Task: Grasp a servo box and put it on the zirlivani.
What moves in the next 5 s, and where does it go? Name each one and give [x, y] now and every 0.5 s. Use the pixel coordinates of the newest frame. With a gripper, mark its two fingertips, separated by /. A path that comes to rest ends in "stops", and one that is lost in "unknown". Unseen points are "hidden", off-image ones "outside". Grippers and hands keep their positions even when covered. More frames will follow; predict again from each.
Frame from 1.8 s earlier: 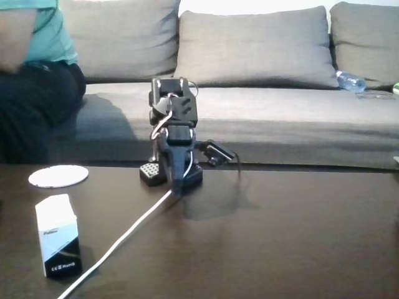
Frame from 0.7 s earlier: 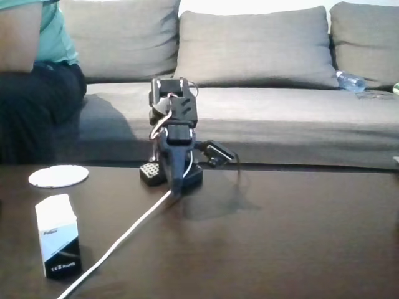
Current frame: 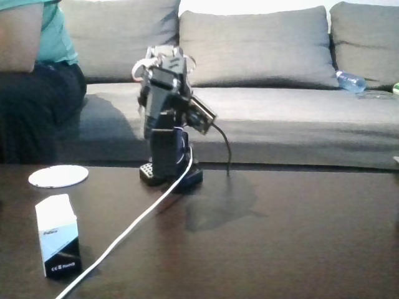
gripper: [147, 140]/[147, 140] [101, 121]/[102, 120] [37, 153]/[49, 156] [37, 162]/[91, 168] [34, 182]/[92, 183] [12, 211]/[73, 213] [12, 213]/[74, 214] [30, 223]/[90, 219] [40, 229]/[98, 222] [41, 231]/[88, 226] [41, 232]/[65, 229]

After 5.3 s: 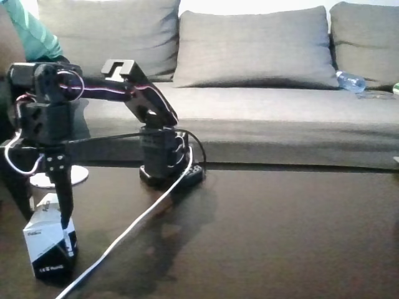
white and black servo box: [51, 237] [42, 175] [23, 136] [32, 131] [45, 130] [51, 135] [50, 146] [50, 152] [47, 155] [46, 158] [46, 158]
gripper: [39, 231]/[60, 229] [40, 176]/[57, 177] [15, 128]/[20, 132] [33, 127]/[31, 130] [48, 123]/[43, 126] [52, 135]/[46, 138] [51, 139]/[46, 142] [51, 147]/[43, 151] [52, 145]/[45, 152] [55, 142]/[49, 148] [56, 126]/[50, 132]

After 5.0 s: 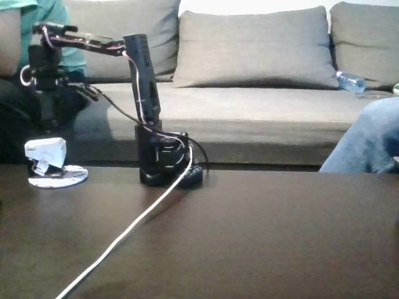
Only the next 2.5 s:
gripper: [56, 126]/[50, 132] [37, 127]/[36, 128] [137, 189]/[137, 189] [179, 193]/[180, 192] [178, 190]/[178, 190] [178, 189]/[178, 189]

